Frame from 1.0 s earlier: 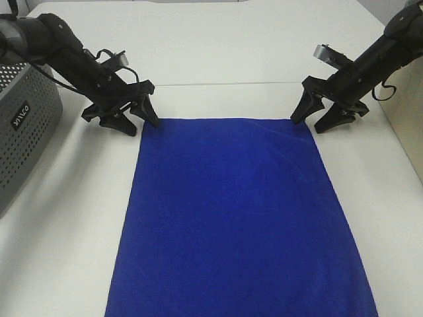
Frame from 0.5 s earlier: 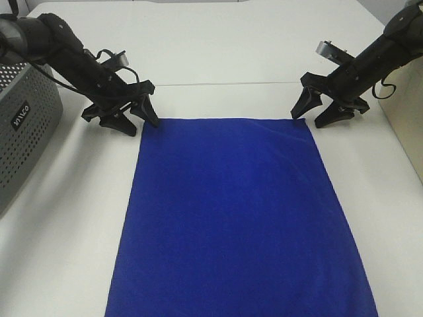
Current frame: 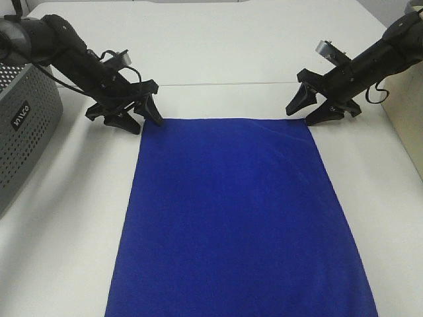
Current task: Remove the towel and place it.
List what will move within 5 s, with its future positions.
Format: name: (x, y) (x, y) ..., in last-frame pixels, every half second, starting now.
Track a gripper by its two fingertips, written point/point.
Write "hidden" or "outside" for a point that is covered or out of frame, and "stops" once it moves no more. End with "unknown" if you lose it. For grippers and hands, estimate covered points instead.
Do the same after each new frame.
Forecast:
blue towel: (234, 227) (234, 227) (233, 224) (234, 214) (235, 206) (235, 207) (236, 209) stops
left gripper: (138, 133)/(162, 124) (155, 132)/(164, 129) (160, 126)/(164, 124) (158, 99)/(162, 96) (157, 79)/(161, 76) (159, 77)/(163, 73) (163, 78)/(167, 73) (167, 79)/(172, 73) (158, 71)/(163, 66) (143, 59)/(148, 57) (107, 50)/(133, 53)
right gripper: (288, 114)/(307, 124) (278, 121)/(286, 125) (279, 119)/(282, 120) (283, 92)/(286, 93) (282, 72)/(285, 74) (279, 72)/(282, 74) (278, 73)/(281, 77) (277, 75)/(281, 79) (277, 72)/(287, 74) (276, 66)/(297, 65) (288, 53)/(314, 52)

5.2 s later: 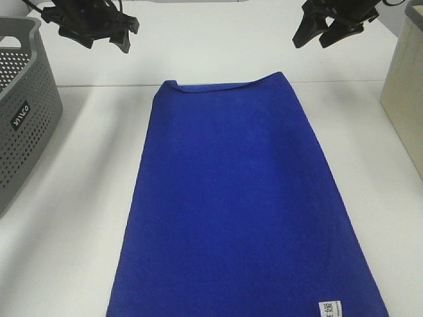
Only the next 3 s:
left gripper: (89, 47)/(126, 52) (60, 23)/(104, 26) outside outside outside outside outside

